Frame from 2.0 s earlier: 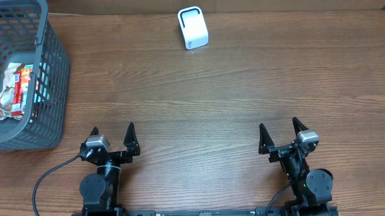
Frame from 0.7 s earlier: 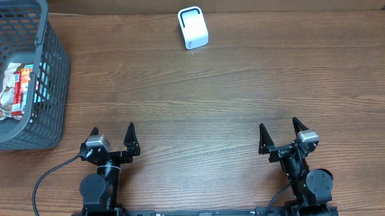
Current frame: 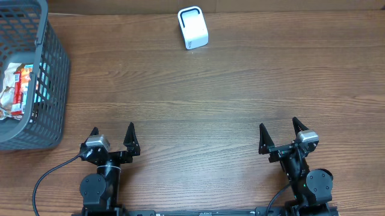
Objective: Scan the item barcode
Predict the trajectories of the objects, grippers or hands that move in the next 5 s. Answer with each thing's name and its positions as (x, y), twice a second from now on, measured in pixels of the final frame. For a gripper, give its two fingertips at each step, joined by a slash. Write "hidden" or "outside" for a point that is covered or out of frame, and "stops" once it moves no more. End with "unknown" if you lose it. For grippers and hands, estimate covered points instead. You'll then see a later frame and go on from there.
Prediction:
robot's left gripper: (98, 127)/(129, 123) (98, 127)/(129, 123) (98, 127)/(129, 123) (98, 127)/(129, 123) (101, 126)/(132, 124) (96, 136)/(130, 137) (82, 131)/(123, 134) (66, 45)/(108, 47) outside/(20, 51) outside/(12, 71) (10, 80)/(40, 75)

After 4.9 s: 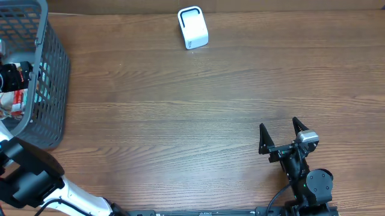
teal packet: (34, 86) (34, 86) (34, 86) (34, 86) (32, 83) hidden hidden (95, 35) (194, 73) hidden hidden
small orange packet: (27, 79) (27, 79) (27, 79) (27, 79) (27, 77) hidden hidden (93, 38) (191, 71) hidden hidden
robot's left gripper: (6, 78)/(38, 74) (22, 88)/(49, 83) (28, 90)/(52, 86) (32, 91)/(53, 88) (33, 90)/(49, 87) (6, 74)/(26, 71) outside (93, 48)/(118, 54) (194, 84)/(209, 93) (226, 98)/(240, 104) (235, 112)/(252, 121)

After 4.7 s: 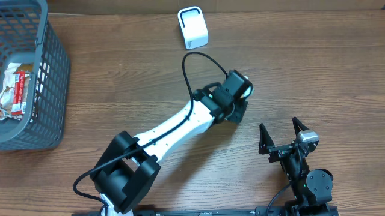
robot's left gripper: (229, 102)/(243, 108) (232, 111)/(258, 124) (237, 104)/(263, 118) (222, 60)/(252, 74) (111, 23)/(147, 26) outside/(15, 39) outside/(8, 64) outside/(26, 78) (2, 95)/(33, 85) (17, 104)/(42, 97) (28, 99)/(29, 99)

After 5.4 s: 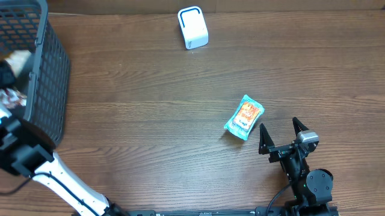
beige snack pouch: (8, 79) (0, 57) (76, 46) (110, 69) (145, 93) (152, 110) (150, 115) stops
red stick pack: (6, 82) hidden (73, 55) (108, 76) (143, 97) (150, 112) (149, 116) stops
robot's left gripper: (5, 82)/(7, 81) outside (77, 51)/(78, 51) (124, 70)/(125, 70) (149, 95)/(150, 94) (153, 111)/(154, 111) (149, 118)/(162, 116) (142, 120)/(169, 117) (128, 75)/(159, 71) (135, 68)/(160, 66) (168, 77)/(192, 80)

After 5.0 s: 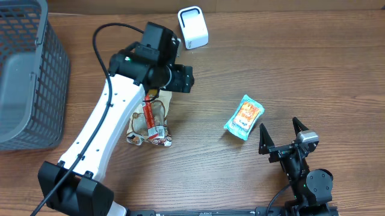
small orange packet: (247, 113) (247, 113) (247, 113) hidden hidden hidden hidden hidden hidden (173, 112) (171, 114)
robot's left gripper: (168, 77)/(192, 80) (189, 91)/(214, 99) (155, 77)/(186, 82) (106, 78)/(138, 74) (101, 79)/(133, 73) stops
robot's right gripper: (262, 127)/(293, 120) (262, 127)/(293, 120) (260, 129)/(289, 124) (265, 111)/(297, 109) (241, 106)/(249, 107) (229, 114)/(241, 117) (232, 110)/(246, 112) (238, 113)/(247, 114) (233, 102)/(233, 102) (181, 98)/(181, 98) (168, 110)/(168, 110)

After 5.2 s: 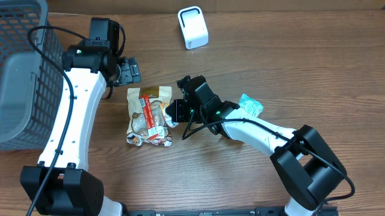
teal packet: (244, 117) (244, 117) (244, 117) (244, 117) (244, 117) (244, 117) (244, 117) (242, 115) (227, 110) (224, 123) (223, 131)
robot's right gripper: (168, 109)/(168, 109) (173, 107)/(173, 107) (173, 109)/(173, 109) (171, 111)/(178, 112) (170, 111)/(177, 111) (211, 110)/(227, 112) (245, 114)/(261, 121) (251, 119)/(251, 119) (227, 107)/(227, 107) (202, 115)/(220, 114) (203, 130)/(216, 127)

